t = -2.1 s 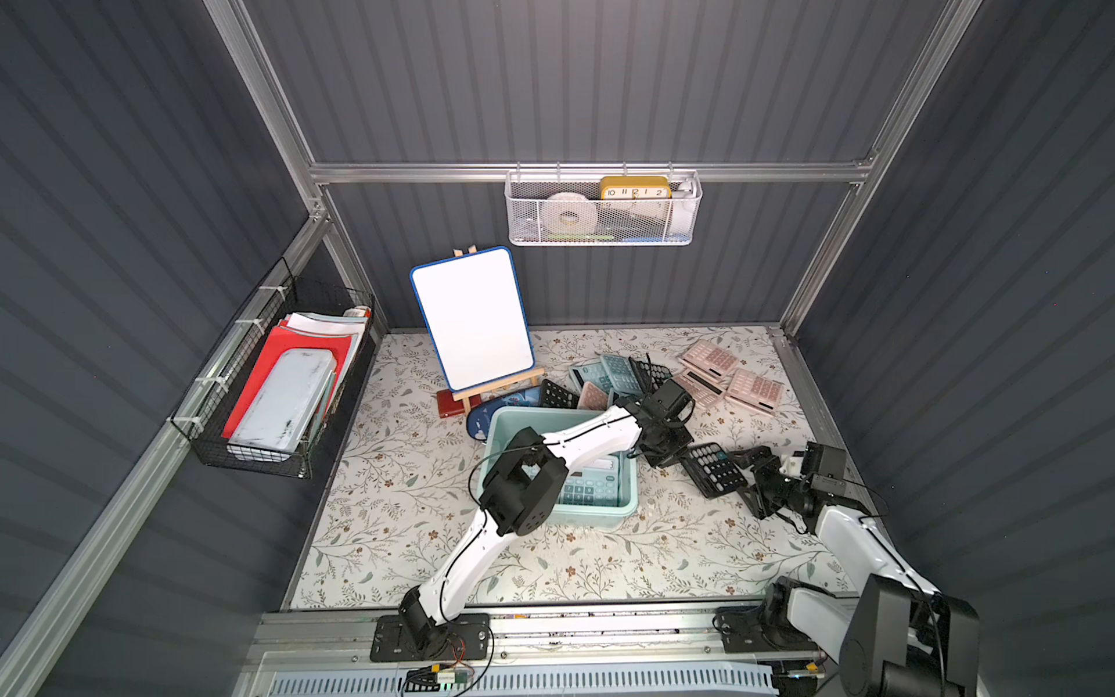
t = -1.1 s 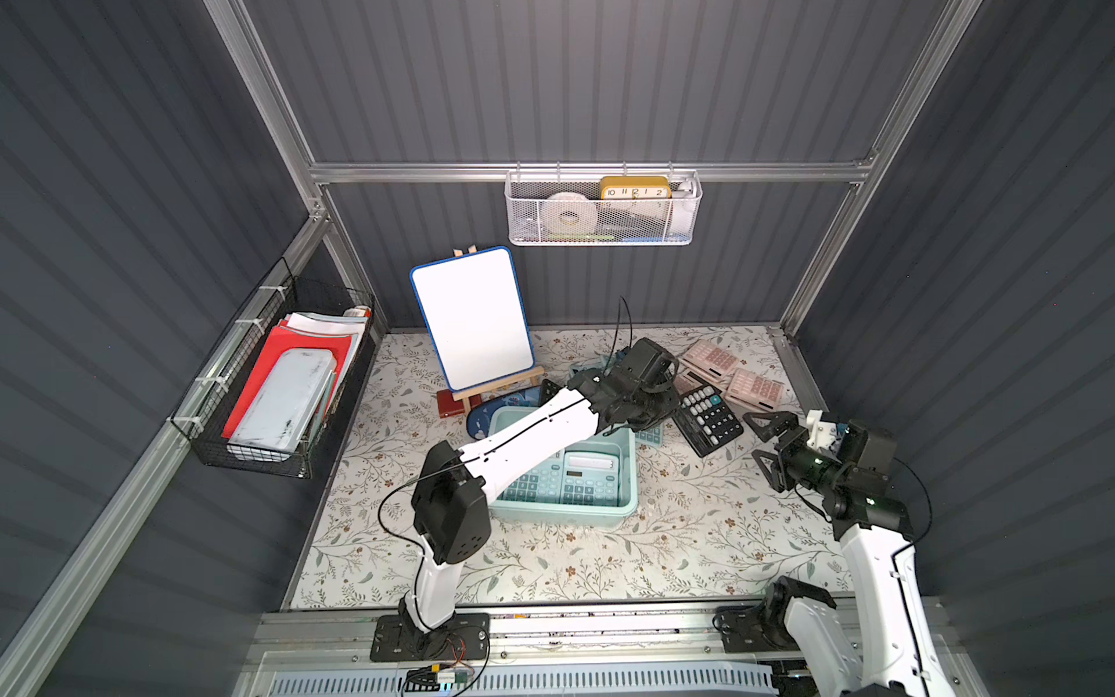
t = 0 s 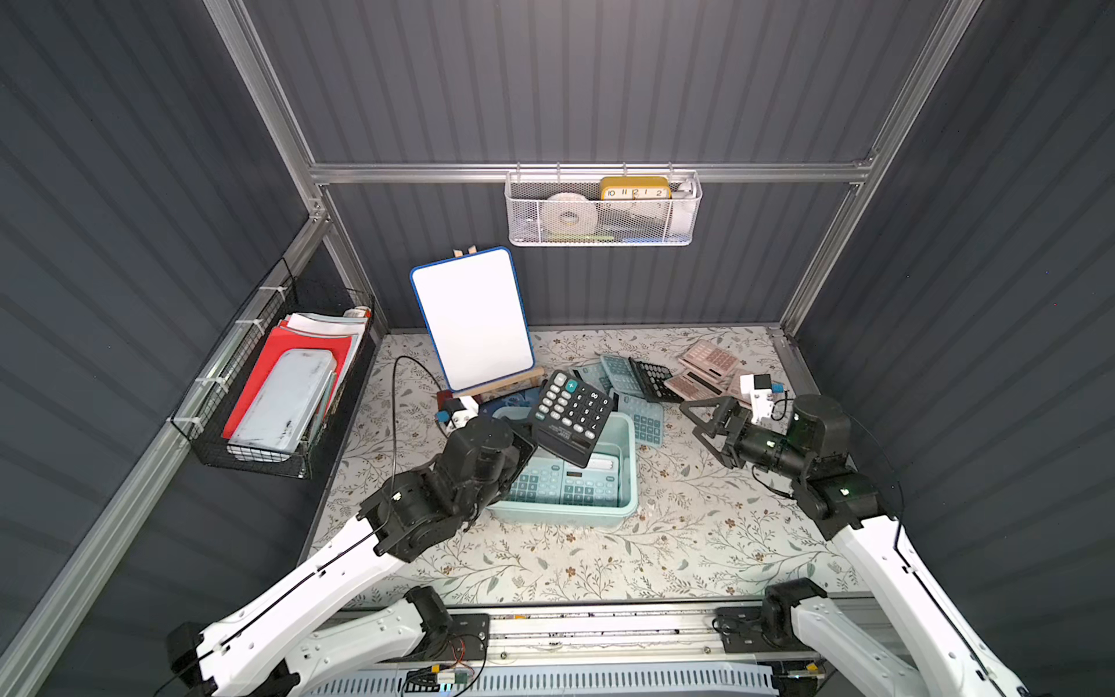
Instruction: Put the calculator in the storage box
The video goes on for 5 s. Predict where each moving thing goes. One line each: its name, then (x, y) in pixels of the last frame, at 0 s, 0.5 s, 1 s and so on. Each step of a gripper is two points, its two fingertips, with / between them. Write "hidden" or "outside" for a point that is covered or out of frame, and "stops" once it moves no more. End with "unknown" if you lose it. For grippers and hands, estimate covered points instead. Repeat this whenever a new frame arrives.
black calculator: (571, 416) (531, 418) (535, 427) (533, 434) (530, 441) (528, 448) (530, 463) (525, 470) (526, 469) (531, 470) (537, 477)
robot's left gripper: (529, 423)/(532, 419) (493, 429)/(495, 424) (502, 438)/(503, 432) (505, 463)/(506, 458) (503, 445)/(504, 441) (499, 447)/(501, 443) (505, 464)/(507, 460) (500, 469)/(502, 464) (501, 466)/(503, 461) (504, 465)/(514, 435) (507, 440)/(525, 409)
robot's right gripper: (682, 407)/(695, 427) (679, 396)/(703, 421) (679, 415)/(706, 443) (672, 397)/(699, 426) (660, 383)/(687, 411) (655, 387)/(683, 414) stops

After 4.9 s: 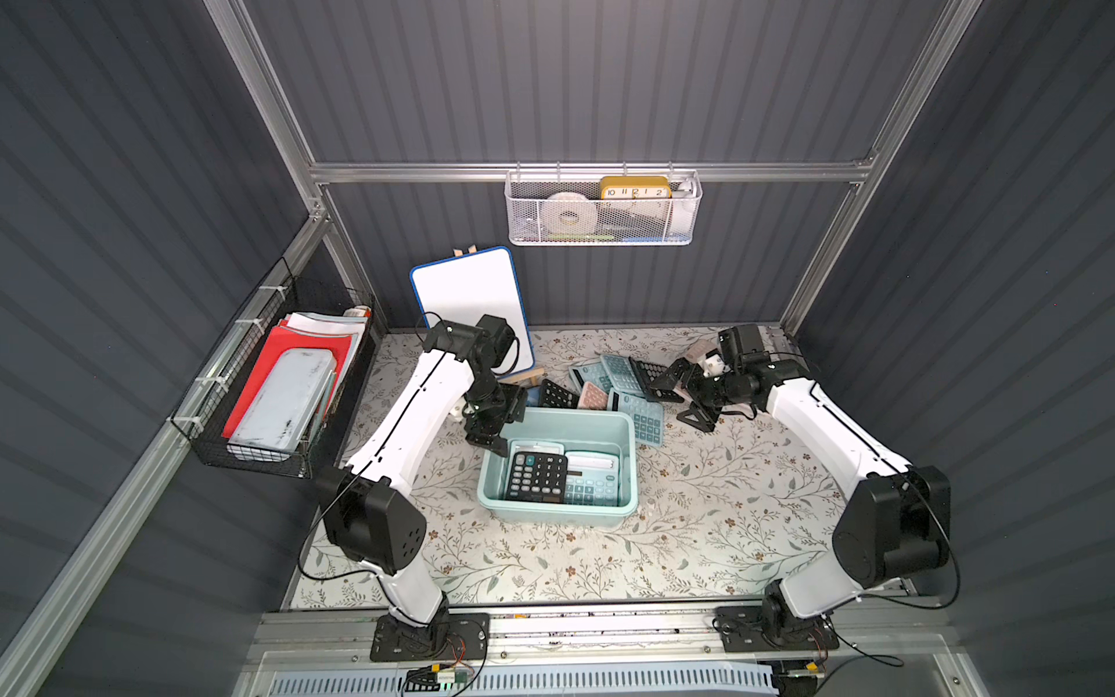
robot's left gripper: (504, 454)/(519, 421) (500, 421)/(534, 392) (461, 421)/(500, 390) (445, 448)/(479, 413) (460, 450)/(491, 415) (461, 443)/(492, 408) (454, 411)/(487, 378) (460, 402)/(491, 370) stops
robot's right gripper: (651, 386)/(677, 414) (620, 398)/(646, 412) (581, 457)/(591, 454) (582, 488)/(585, 485) (569, 494)/(573, 490) (559, 486)/(566, 479) (583, 419)/(608, 408) (630, 375)/(668, 382) (683, 384)/(707, 415) (690, 380)/(698, 413) (692, 392)/(692, 419)

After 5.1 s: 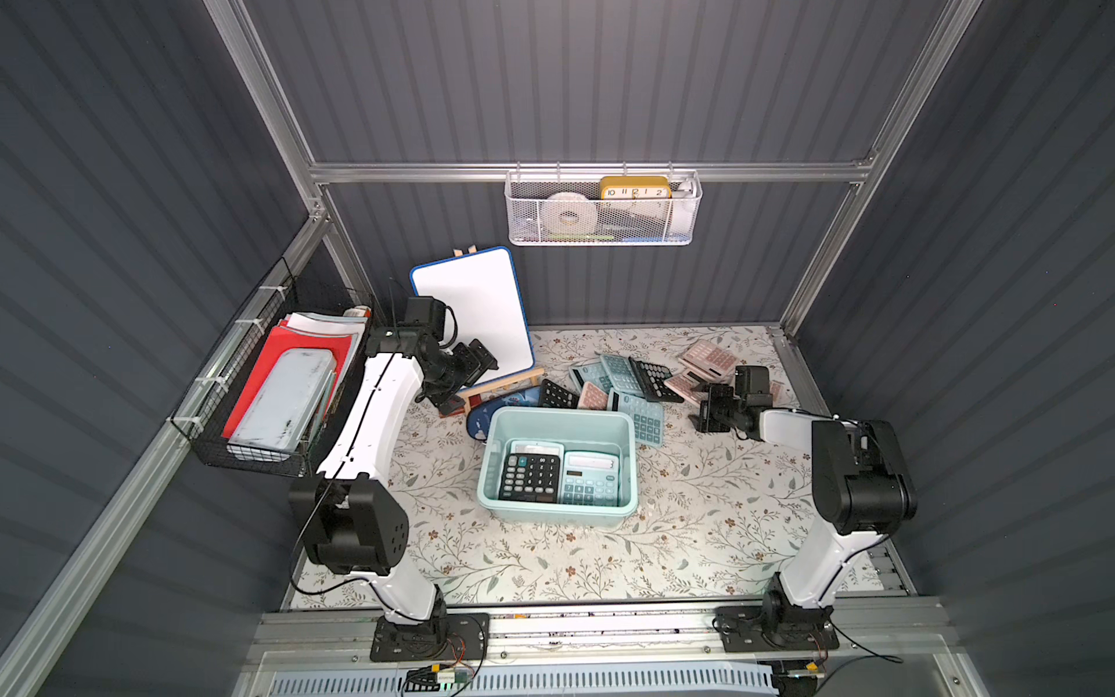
pink calculator: (695, 389) (690, 387) (684, 386) (657, 390) (605, 399) (575, 404) (565, 408) (566, 409) (567, 407) (568, 403) (563, 382)
robot's left gripper: (463, 401)/(494, 369) (464, 400)/(495, 368) (466, 397)/(497, 365) (479, 381)/(509, 350) (501, 367)/(525, 339) (537, 379)/(548, 358) (548, 393)/(562, 375) (533, 388)/(555, 370) (552, 393)/(557, 386) (551, 385)/(554, 381) (540, 366)/(542, 364)
robot's right gripper: (692, 390)/(691, 416) (693, 395)/(692, 401) (696, 402)/(696, 407) (673, 394)/(675, 399) (622, 409)/(623, 413) (594, 408)/(595, 413) (584, 409)/(585, 414) (589, 415)/(590, 419) (590, 413)/(591, 418) (591, 404)/(593, 414) (588, 382)/(593, 406)

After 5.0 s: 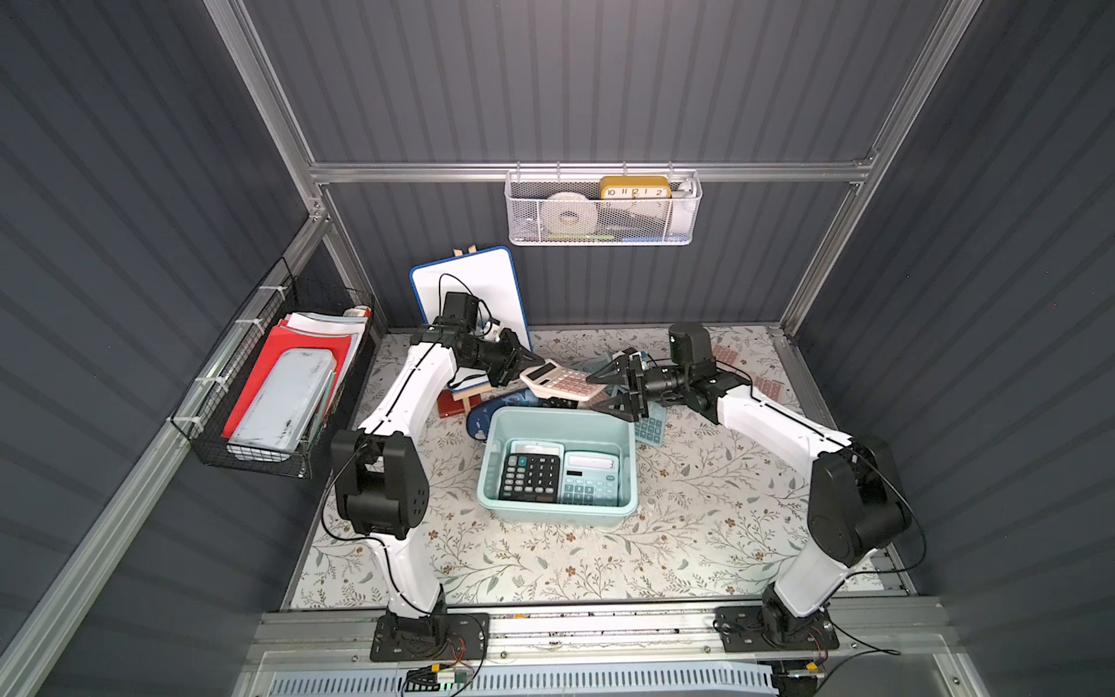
pink calculator: (563, 382) (559, 348) (557, 334) (557, 331) (574, 345) (596, 389) (593, 431) (589, 464) (587, 469) (591, 475) (591, 483)
robot's left gripper: (540, 366)/(542, 364) (512, 329)/(513, 327) (518, 321)/(520, 318) (518, 320)/(520, 317) (509, 332)/(531, 296) (480, 345)/(508, 309) (475, 355)/(504, 320) (474, 360)/(503, 325) stops
robot's right gripper: (588, 382)/(593, 406) (595, 344)/(601, 373) (588, 330)/(591, 348) (582, 331)/(583, 338) (592, 344)/(594, 348) (622, 378)/(624, 380) (608, 418)/(611, 418) (602, 439)/(604, 438) (596, 444)/(598, 442) (596, 448)/(603, 443) (589, 436)/(597, 431)

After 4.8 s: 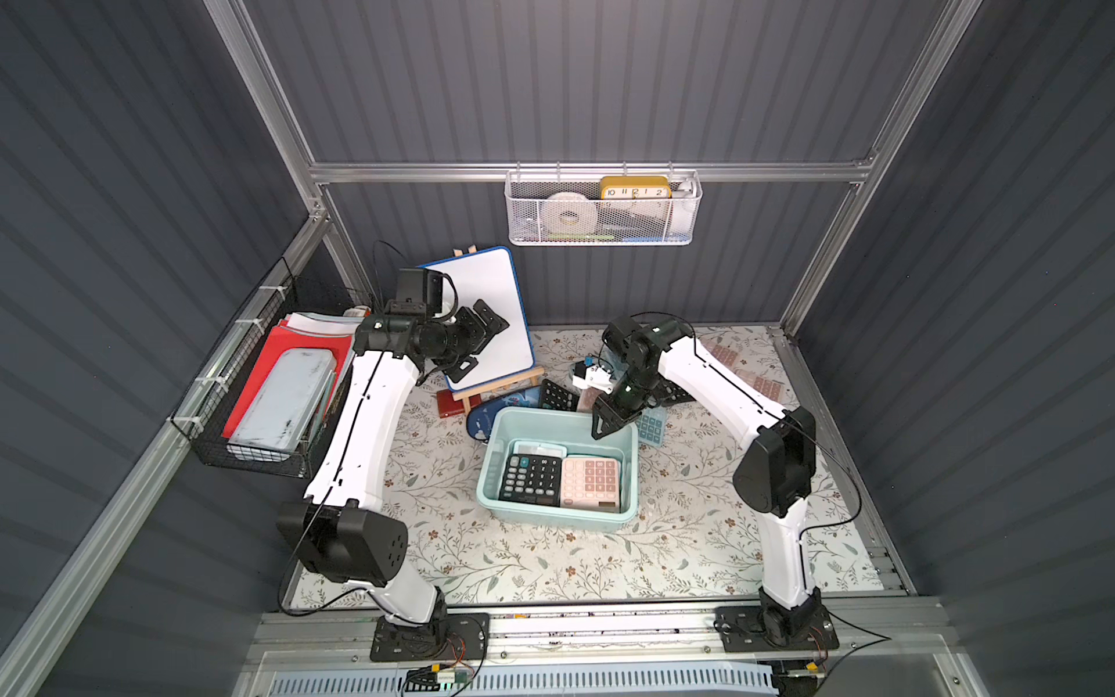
robot's left gripper: (475, 360)/(504, 326) (464, 378)/(497, 346) (460, 410)/(496, 380) (468, 436)/(504, 406) (476, 442)/(511, 412) (487, 439)/(518, 407) (475, 428)/(509, 397) (472, 418)/(506, 387) stops
robot's right gripper: (594, 437)/(601, 432) (588, 423)/(601, 415) (597, 413)/(632, 406) (646, 390)/(676, 411) (665, 377)/(689, 406) (655, 377)/(681, 395) (647, 396)/(675, 397) (653, 400)/(673, 398) (657, 402)/(667, 400) (664, 396)/(664, 396) (655, 392)/(675, 390)

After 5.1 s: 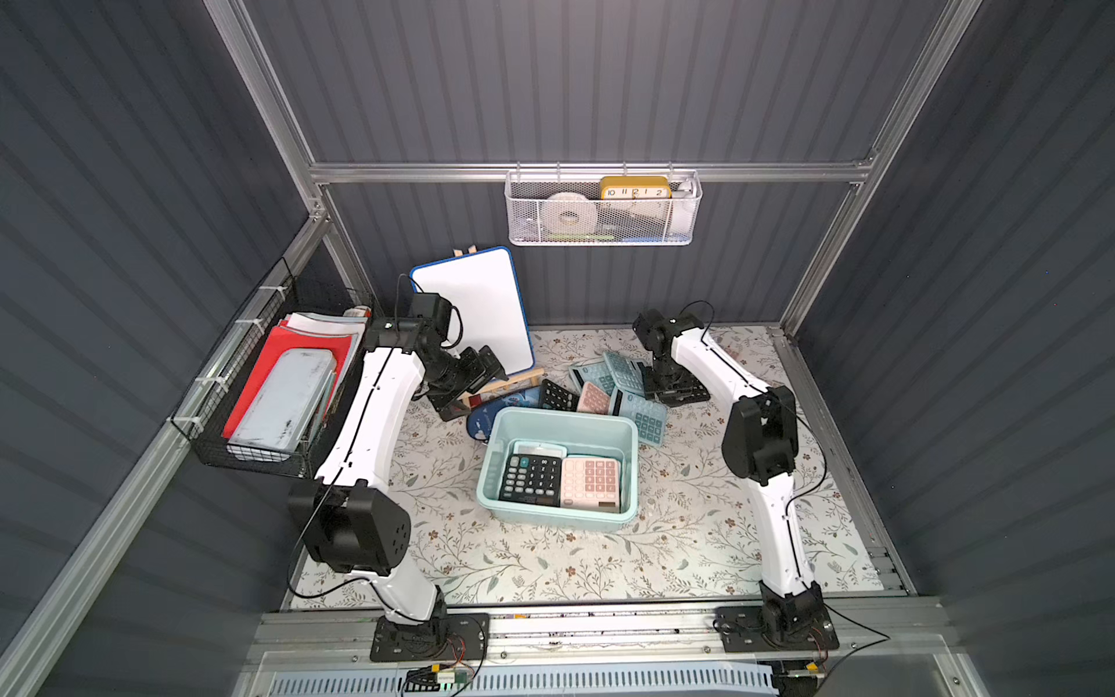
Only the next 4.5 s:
black calculator: (679, 383) (671, 385) (663, 385) (659, 382) (660, 375) (653, 375) (632, 352) (615, 346) (599, 350) (590, 360)
robot's left gripper: (469, 410)/(504, 379) (470, 407)/(505, 377) (470, 407)/(505, 377) (470, 406)/(505, 376) (470, 407)/(505, 377) (478, 384)/(516, 361) (505, 359)/(549, 349) (534, 355)/(578, 358) (548, 360)/(589, 371) (556, 376)/(584, 391)
robot's right gripper: (654, 399)/(675, 396) (657, 400)/(678, 394) (659, 404)/(672, 399) (668, 397)/(673, 396) (657, 382)/(661, 382) (649, 373)/(652, 375) (646, 338)/(647, 342) (635, 325)/(635, 329) (622, 326)/(622, 331) (614, 339)/(615, 344)

